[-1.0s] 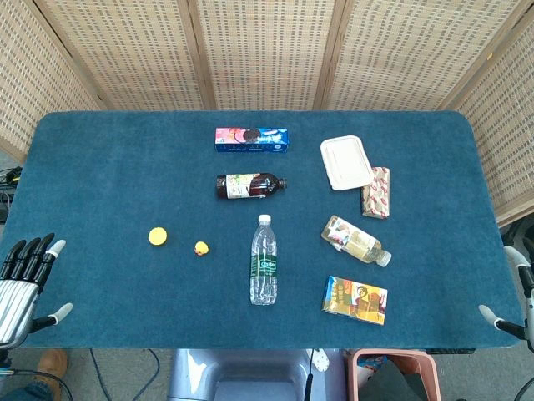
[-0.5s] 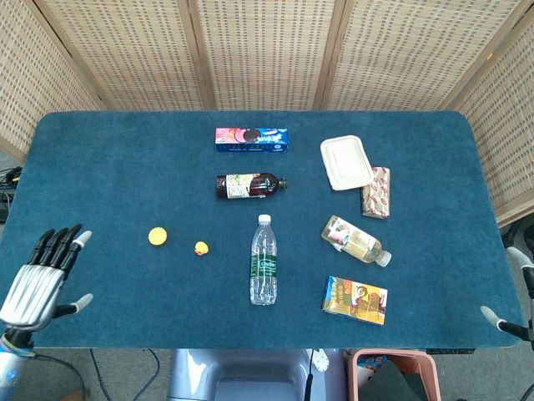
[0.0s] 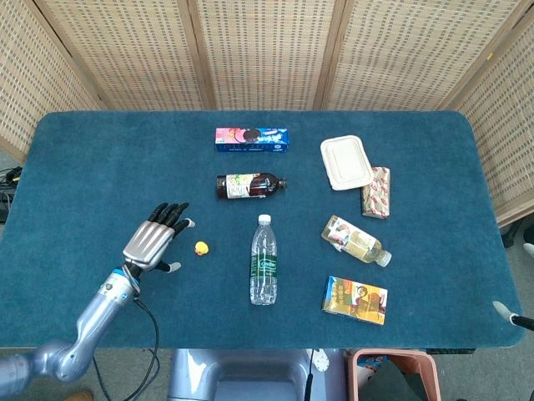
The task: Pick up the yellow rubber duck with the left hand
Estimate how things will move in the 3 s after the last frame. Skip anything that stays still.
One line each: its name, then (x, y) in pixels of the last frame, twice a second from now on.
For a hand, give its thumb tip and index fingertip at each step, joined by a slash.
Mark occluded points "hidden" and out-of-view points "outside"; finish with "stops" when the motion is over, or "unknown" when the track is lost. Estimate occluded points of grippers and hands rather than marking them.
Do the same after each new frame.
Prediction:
yellow rubber duck: (201, 248) (201, 248) (200, 247) (186, 239) (155, 223) (152, 235) (154, 234)
left robot hand: (179, 265)/(193, 224) (194, 257)/(205, 228) (198, 255)/(205, 236) (186, 247)/(191, 232) (156, 231)/(159, 216) (153, 242)/(157, 227) (154, 242)/(159, 223)

